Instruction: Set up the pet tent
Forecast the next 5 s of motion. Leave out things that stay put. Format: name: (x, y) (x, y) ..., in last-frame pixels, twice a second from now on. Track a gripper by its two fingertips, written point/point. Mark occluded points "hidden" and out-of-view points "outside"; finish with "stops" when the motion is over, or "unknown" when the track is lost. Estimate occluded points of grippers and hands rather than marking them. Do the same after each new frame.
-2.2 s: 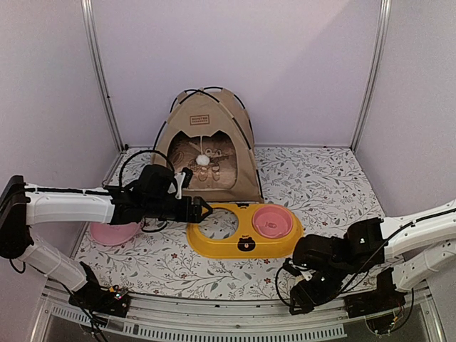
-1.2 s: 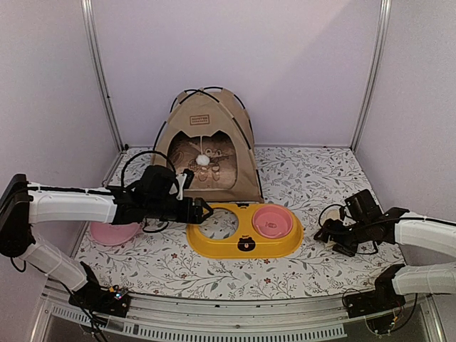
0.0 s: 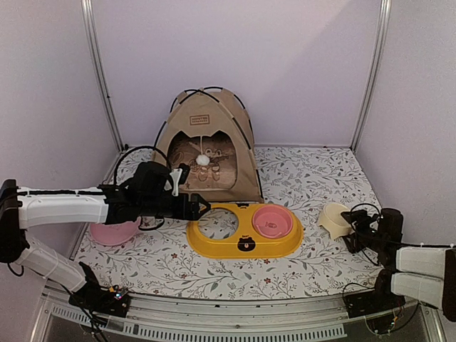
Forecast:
cream pet bowl: (335, 220) (328, 215) (326, 212) (322, 197) (318, 182) (303, 178) (274, 189) (271, 200) (268, 204) (261, 207) (253, 216)
yellow double bowl holder: (245, 231) (245, 231) (245, 231) (246, 231) (247, 231) (256, 231) (270, 231) stops
small pink pet bowl: (272, 222) (272, 222) (272, 222) (273, 222) (274, 222) (283, 220) (298, 218) stops
robot's left gripper: (190, 207)/(210, 208) (189, 205)/(209, 206) (186, 207)/(206, 208) (182, 215)/(204, 215) (189, 226)/(210, 225) (204, 228)/(225, 228) (217, 224)/(238, 224) (191, 216)/(212, 214) (185, 213)/(206, 210) stops
robot's right gripper: (343, 213)/(344, 234) (337, 213)/(336, 224) (336, 211)/(335, 220) (346, 186)/(349, 195) (337, 169)/(342, 175) (310, 171)/(319, 174) (276, 184)/(287, 181) (266, 198)/(278, 192) (264, 203)/(276, 196) (259, 205)/(270, 197) (249, 211)/(260, 204)

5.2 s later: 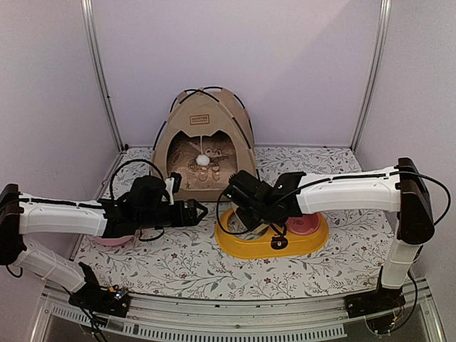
cream pet bowl: (250, 219) (248, 221) (248, 223) (247, 223) (247, 222) (247, 222) (251, 221) (279, 218) (295, 216) (295, 213) (292, 207)
yellow double bowl holder: (271, 231) (271, 231) (271, 231) (271, 231) (271, 231) (271, 231) (276, 230) (301, 226) (316, 224) (314, 221) (311, 214)
small pink pet bowl: (300, 219) (300, 219) (300, 219) (300, 219) (300, 219) (300, 219) (304, 218) (329, 216) (343, 214) (342, 211) (337, 203)
robot's left gripper: (186, 213)/(206, 211) (188, 217)/(209, 214) (192, 222)/(212, 221) (199, 223)/(219, 221) (204, 226)/(223, 225) (207, 227)/(226, 226) (220, 230)/(239, 230) (267, 224)/(286, 225) (245, 220)/(264, 221) (216, 205)/(235, 206) (202, 201)/(222, 200)
robot's right gripper: (247, 213)/(258, 205) (238, 221)/(254, 210) (222, 227)/(240, 216) (223, 225)/(243, 217) (249, 217)/(266, 214) (259, 218)/(275, 217) (261, 214)/(276, 214) (288, 209)/(304, 211) (308, 236)/(327, 243) (317, 236)/(326, 243) (321, 227)/(327, 235)

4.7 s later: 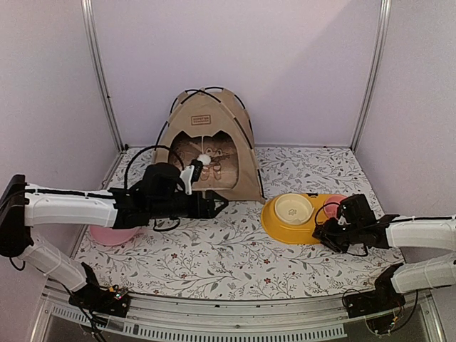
cream pet bowl: (294, 209) (291, 204) (291, 203) (291, 202) (294, 190) (294, 187) stops
yellow double bowl holder: (313, 219) (309, 210) (309, 209) (309, 208) (311, 198) stops
small pink pet bowl: (341, 208) (335, 197) (333, 195) (333, 195) (336, 189) stops
robot's left gripper: (208, 203)/(227, 202) (199, 203)/(218, 202) (198, 204)/(218, 203) (196, 204)/(216, 204) (192, 202)/(212, 201) (180, 192)/(201, 190) (147, 177)/(171, 173) (125, 184)/(149, 179) (118, 188)/(143, 186) (108, 188)/(134, 188) (95, 190)/(121, 187)
robot's right gripper: (315, 233)/(322, 240) (323, 221)/(330, 229) (299, 227)/(306, 232) (275, 221)/(282, 226) (283, 207)/(290, 212) (302, 192)/(313, 200) (328, 172)/(350, 182) (355, 177)/(377, 185) (354, 172)/(377, 177) (351, 174)/(374, 177) (350, 173)/(373, 176)

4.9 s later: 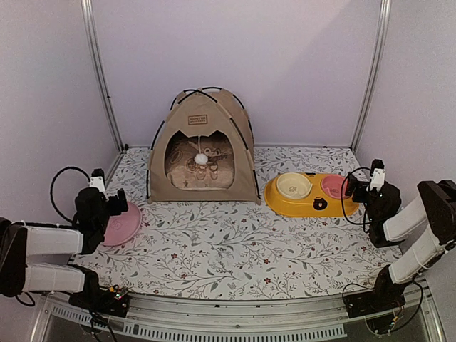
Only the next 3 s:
robot's left gripper: (97, 193)/(122, 190) (98, 178)/(124, 179) (105, 179)/(131, 183) (103, 168)/(128, 170) (105, 172)/(130, 174) stops

